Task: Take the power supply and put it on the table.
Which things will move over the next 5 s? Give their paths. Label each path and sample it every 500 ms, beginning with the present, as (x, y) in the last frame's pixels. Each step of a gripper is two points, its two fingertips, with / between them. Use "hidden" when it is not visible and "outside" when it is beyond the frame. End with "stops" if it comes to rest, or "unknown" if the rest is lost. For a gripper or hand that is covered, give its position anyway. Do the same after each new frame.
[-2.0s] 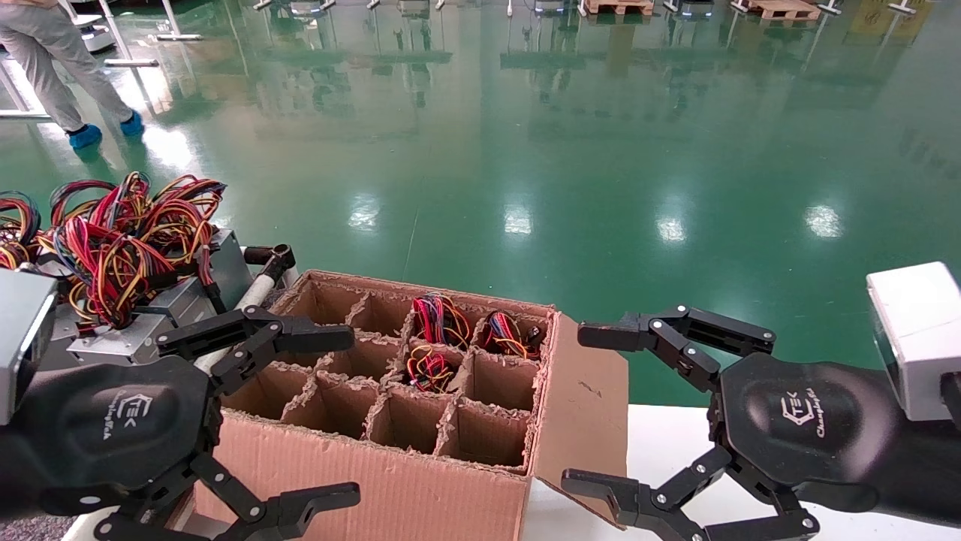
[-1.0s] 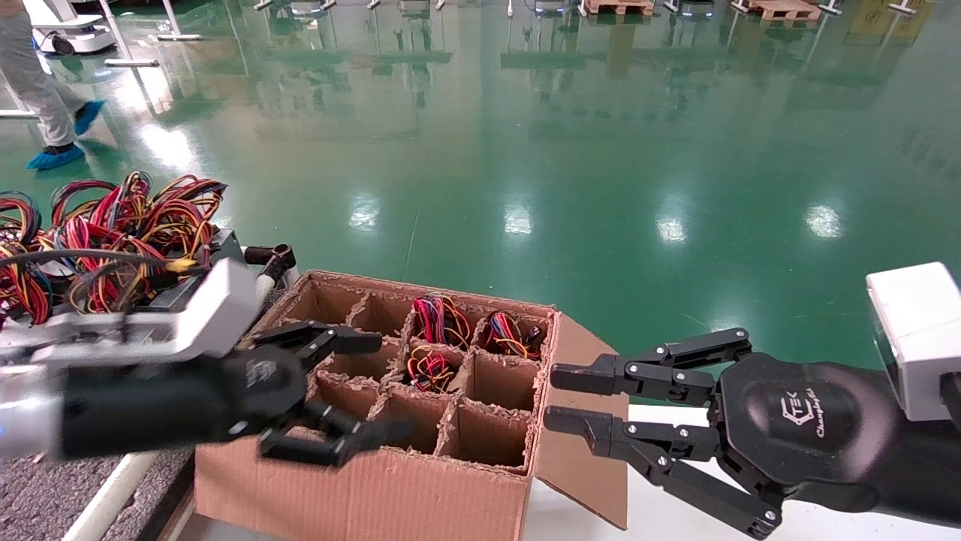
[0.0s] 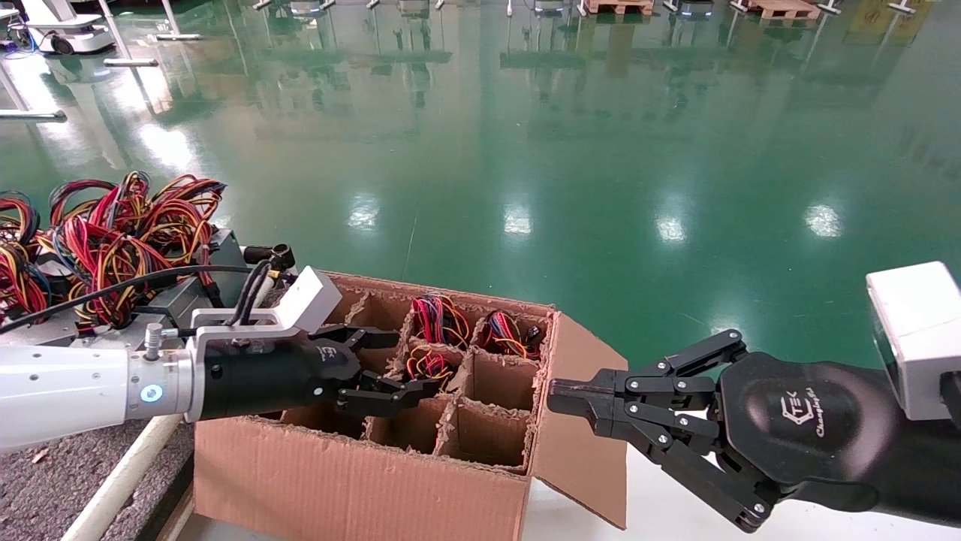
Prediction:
grey power supply with coloured cables: (431, 406) (431, 406) (431, 406) (431, 393) (428, 355) (393, 274) (311, 123) (102, 57) hidden hidden hidden
left gripper: (399, 338)/(441, 386) (409, 351)/(443, 387) (419, 352)/(437, 370) (421, 333)/(433, 343) (425, 266)/(432, 274) (356, 152)/(363, 161) (258, 0)/(266, 0) outside outside outside outside
right gripper: (550, 388)/(547, 401) (551, 375)/(544, 419) (562, 350)/(548, 451) (575, 338)/(561, 476) (581, 334)/(565, 484) stops

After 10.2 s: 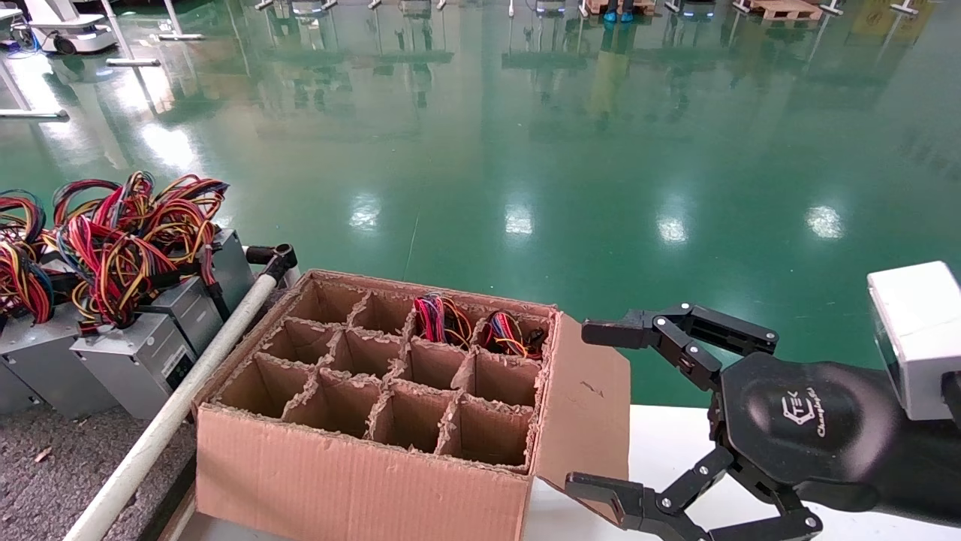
left gripper: outside outside (0, 0)/(22, 30) (120, 81)/(170, 142) (266, 224)/(294, 335) (349, 330)/(356, 482) (360, 350)/(364, 512) (355, 341)/(361, 499) stops

